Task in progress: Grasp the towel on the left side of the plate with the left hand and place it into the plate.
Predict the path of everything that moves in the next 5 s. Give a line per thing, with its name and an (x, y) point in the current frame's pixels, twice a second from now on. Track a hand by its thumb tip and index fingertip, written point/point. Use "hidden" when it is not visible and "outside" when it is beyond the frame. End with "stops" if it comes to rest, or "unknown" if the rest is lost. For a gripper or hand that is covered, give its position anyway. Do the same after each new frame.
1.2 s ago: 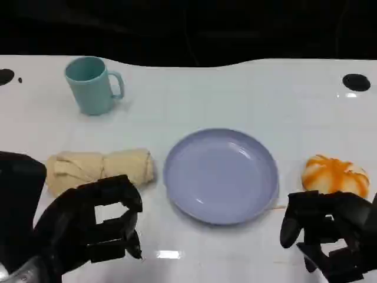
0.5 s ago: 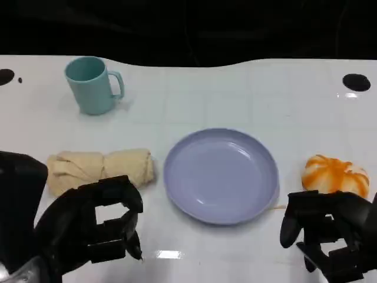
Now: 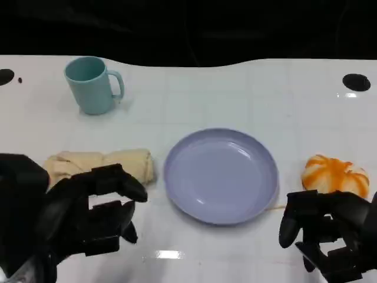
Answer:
rolled beige towel: (100, 172) (100, 172) (100, 172) (100, 172) (99, 173) (102, 168) (130, 148) (182, 142) (209, 157) (214, 168) (214, 165)
left black robot hand: (133, 202)/(144, 199) (120, 195)/(136, 173) (107, 187)/(128, 148) (100, 184)/(123, 140) (105, 187)/(124, 156) (116, 181)/(129, 152) (150, 163)/(160, 128) (198, 161)/(212, 126) (213, 171)/(238, 127) (198, 167)/(238, 110) (183, 160)/(218, 117)

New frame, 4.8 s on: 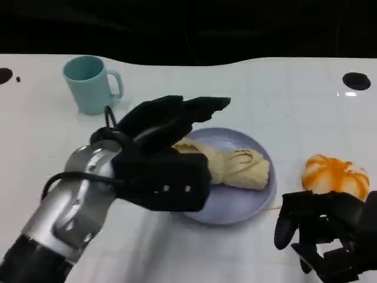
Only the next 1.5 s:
left black robot hand: (184, 159)/(229, 101) (183, 163)/(202, 140) (150, 190)/(170, 187) (139, 202)/(149, 199)

